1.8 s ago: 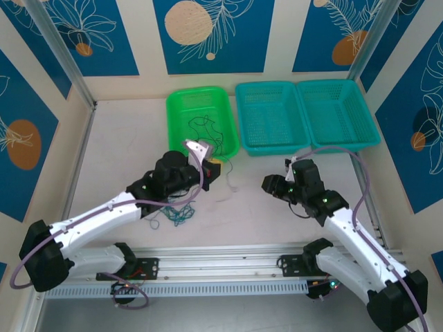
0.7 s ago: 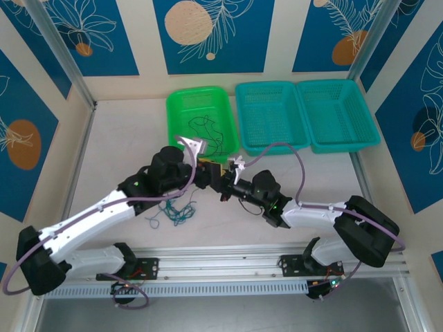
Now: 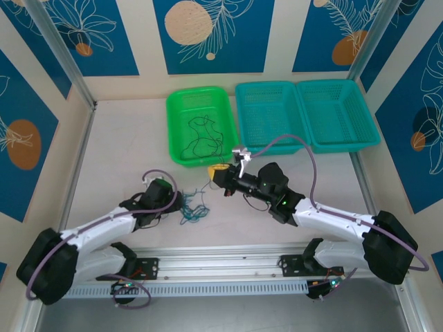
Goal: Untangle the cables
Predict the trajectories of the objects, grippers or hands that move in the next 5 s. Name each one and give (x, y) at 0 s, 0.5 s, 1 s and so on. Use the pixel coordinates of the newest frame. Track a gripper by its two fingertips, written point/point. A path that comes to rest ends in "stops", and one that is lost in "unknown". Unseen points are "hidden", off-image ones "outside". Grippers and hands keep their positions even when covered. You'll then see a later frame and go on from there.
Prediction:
thin black cable: (206, 187) (206, 180) (244, 180) (278, 178) (264, 175) (251, 172) (233, 120) (217, 102) (204, 134) (199, 132) (199, 130)
long blue cable: (186, 207) (187, 195) (180, 196) (165, 198) (158, 198) (151, 198) hidden hidden hidden (151, 198) (151, 198)
short dark blue cable: (191, 214) (190, 199) (184, 198) (171, 201) (163, 200) (155, 200) hidden hidden hidden (155, 200) (155, 200)
medium blue cable: (193, 207) (191, 191) (184, 192) (171, 194) (165, 194) (160, 194) hidden hidden hidden (160, 194) (160, 194)
green cable: (196, 212) (193, 194) (186, 195) (172, 197) (165, 196) (158, 194) hidden hidden hidden (158, 194) (158, 194)
green cable: (195, 213) (192, 194) (184, 194) (170, 196) (163, 195) (156, 194) hidden hidden hidden (156, 194) (156, 194)
robot's left gripper: (157, 202)/(177, 198) (173, 197)/(173, 197) (167, 196)/(167, 196) (141, 199)/(142, 199) (129, 200)/(136, 194) (141, 167)/(162, 162) (188, 179)/(204, 190) (181, 182)/(201, 192) (164, 182)/(187, 187) (155, 184)/(179, 185) (139, 189)/(161, 183)
robot's right gripper: (209, 168)/(209, 168) (213, 169)/(213, 169) (290, 154)/(290, 155) (321, 162)/(321, 162) (314, 143)/(314, 143) (280, 114)/(280, 114) (243, 62)/(243, 62) (214, 47)/(215, 47) (187, 116)/(193, 119) (199, 106)/(212, 110) (237, 166)/(248, 162)

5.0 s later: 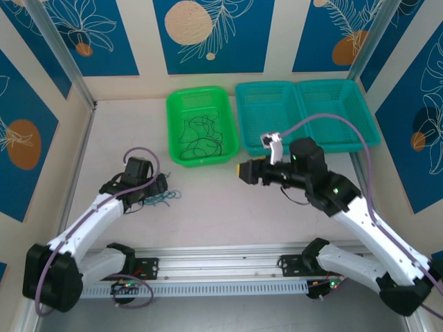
long blue cable: (151, 198) (158, 201) (183, 204) (181, 203) (181, 203) (179, 199) (175, 191) (176, 185) (171, 180) (165, 177) (160, 173)
short dark blue cable: (155, 200) (162, 203) (190, 211) (190, 211) (190, 211) (190, 211) (189, 212) (193, 211) stops
medium blue cable: (160, 194) (168, 196) (201, 209) (201, 209) (201, 209) (201, 209) (201, 210) (207, 209) (206, 209) (203, 208) (201, 208)
green cable: (158, 194) (165, 197) (200, 205) (200, 205) (200, 205) (200, 205) (200, 206) (205, 206) (204, 206) (202, 206) (200, 206)
green cable: (156, 194) (164, 197) (199, 207) (199, 207) (199, 207) (199, 207) (199, 208) (203, 206) (203, 206) (200, 206) (198, 206)
robot's left gripper: (139, 189)/(161, 182) (166, 195)/(173, 193) (190, 198)/(206, 201) (149, 188)/(164, 183) (157, 201)/(165, 197) (164, 186)/(164, 186) (160, 174)/(160, 174) (151, 159)/(151, 159) (131, 142)/(131, 142) (144, 144)/(144, 144) (127, 142)/(127, 142)
robot's right gripper: (236, 165)/(247, 162) (242, 174)/(252, 173) (239, 178)/(251, 179) (215, 186)/(227, 183) (200, 189)/(212, 185) (187, 195)/(200, 191) (189, 206)/(200, 204) (205, 203)/(215, 201) (233, 202)/(240, 203) (202, 194)/(214, 189) (190, 204)/(198, 196)

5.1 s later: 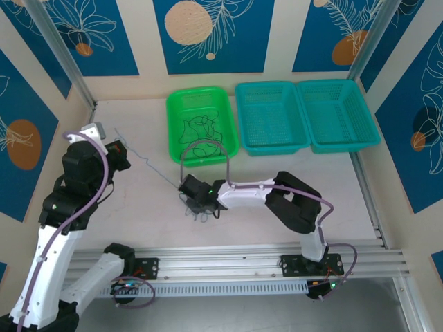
long blue cable: (159, 172) (153, 170) (120, 152) (150, 168) (165, 172) (173, 167) (199, 164) (258, 89) (263, 109) (261, 118) (261, 118)
short dark blue cable: (193, 210) (228, 222) (244, 230) stops
medium blue cable: (200, 208) (246, 200) (261, 201) stops
green cable: (199, 206) (250, 203) (270, 203) stops
green cable: (198, 206) (248, 201) (265, 199) stops
robot's left gripper: (119, 143)/(119, 143) (102, 140)/(102, 140) (101, 141)/(101, 141) (146, 151)/(146, 151) (161, 147)/(161, 147) (153, 142)/(153, 142) (139, 159)/(157, 155) (191, 186)/(205, 187) (206, 198)/(224, 203) (201, 193)/(219, 200) (189, 187)/(210, 198)
robot's right gripper: (195, 202)/(202, 196) (243, 199)/(255, 196) (254, 193)/(268, 195) (230, 176)/(249, 171) (187, 182)/(203, 168) (177, 157)/(178, 156) (199, 137)/(200, 137) (267, 68)/(267, 68) (269, 91)/(281, 98) (276, 104)/(290, 112) (245, 199)/(258, 201)

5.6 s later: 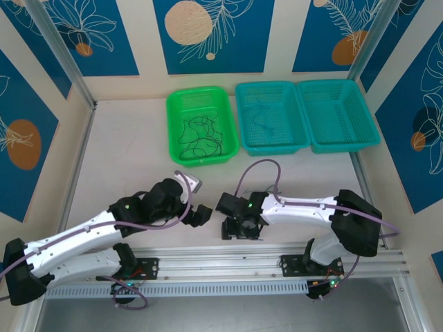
short dark blue cable: (246, 232) (247, 228) (256, 187) (267, 155) (273, 138) stops
medium blue cable: (262, 202) (262, 202) (262, 202) (262, 202) (262, 202) (262, 202) (262, 202) (260, 202) (239, 202) (211, 209) (191, 214)
green cable: (272, 203) (272, 203) (272, 203) (272, 203) (272, 203) (272, 203) (272, 203) (273, 202) (282, 199) (278, 195) (269, 191)
green cable: (267, 199) (267, 199) (267, 199) (267, 199) (267, 199) (267, 199) (267, 199) (265, 199) (245, 199) (216, 204) (194, 209)
robot's left gripper: (189, 194)/(209, 209) (206, 211)/(216, 229) (206, 196)/(220, 216) (199, 187)/(217, 199) (200, 193)/(217, 203) (220, 197)/(236, 206) (240, 190)/(254, 195) (246, 192)/(246, 192) (215, 193)/(215, 193) (171, 198)/(171, 198) (176, 205)/(176, 205)
robot's right gripper: (228, 235)/(245, 235) (242, 234)/(242, 234) (251, 204)/(252, 205) (271, 145)/(271, 145) (267, 119)/(278, 127) (280, 167)/(290, 174) (275, 202)/(287, 212) (278, 201)/(283, 206) (297, 199)/(298, 200) (293, 185)/(297, 189) (241, 180)/(256, 184)

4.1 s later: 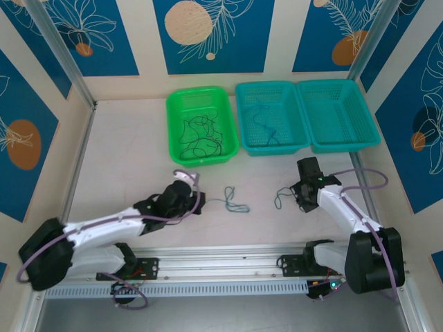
medium blue cable: (227, 205) (207, 210) (191, 214) (191, 215) (195, 211) (203, 199) (195, 216) (198, 215) (204, 206) (210, 197) (237, 161)
green cable: (285, 198) (276, 194) (269, 191) (269, 191) (269, 191) (268, 190) (267, 189) (265, 190) (266, 190) stops
green cable: (233, 201) (211, 205) (194, 209) (194, 209) (204, 204) (251, 181) (275, 178) (262, 191) stops
robot's left gripper: (204, 195)/(204, 195) (172, 201)/(172, 201) (177, 204)/(177, 204) (178, 203)/(178, 203) (177, 201)/(177, 201) (169, 202)/(169, 202) (160, 206)/(160, 206) (175, 203)/(175, 203) (192, 182)/(192, 182) (193, 181)/(193, 181) (186, 184)/(194, 187)
robot's right gripper: (301, 198)/(301, 198) (277, 178)/(287, 186) (227, 187)/(242, 189) (199, 198)/(210, 199) (208, 198)/(208, 198) (272, 181)/(272, 182) (305, 173)/(305, 174) (278, 179)/(287, 186) (218, 194)/(229, 190) (209, 202)/(216, 200) (228, 174)/(228, 174)

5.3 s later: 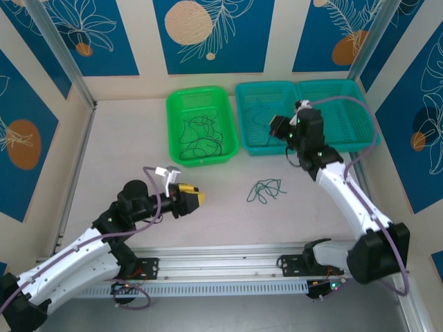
green cable: (269, 190) (269, 190) (269, 190) (269, 190) (263, 185) (247, 183) (248, 184) (270, 179) (287, 168) (298, 149) (320, 134)
green cable: (261, 190) (261, 190) (261, 190) (261, 190) (256, 185) (241, 184) (225, 187) (213, 184) (208, 183) (210, 185) (217, 184)
robot's left gripper: (198, 190)/(204, 195) (190, 189)/(199, 192) (191, 190)/(204, 195) (187, 187)/(207, 195) (185, 190)/(205, 198) (196, 189)/(215, 196) (219, 197)/(226, 199) (209, 191)/(209, 191) (185, 194)/(185, 194) (198, 194)/(198, 194) (203, 189)/(203, 189)
robot's right gripper: (274, 120)/(274, 121) (271, 107)/(284, 115) (287, 154)/(299, 163) (276, 185)/(286, 193) (278, 179)/(278, 179) (254, 178)/(255, 178) (243, 181)/(244, 180) (274, 172)/(275, 172) (309, 173)/(309, 173) (318, 142)/(318, 142) (349, 97)/(353, 102)

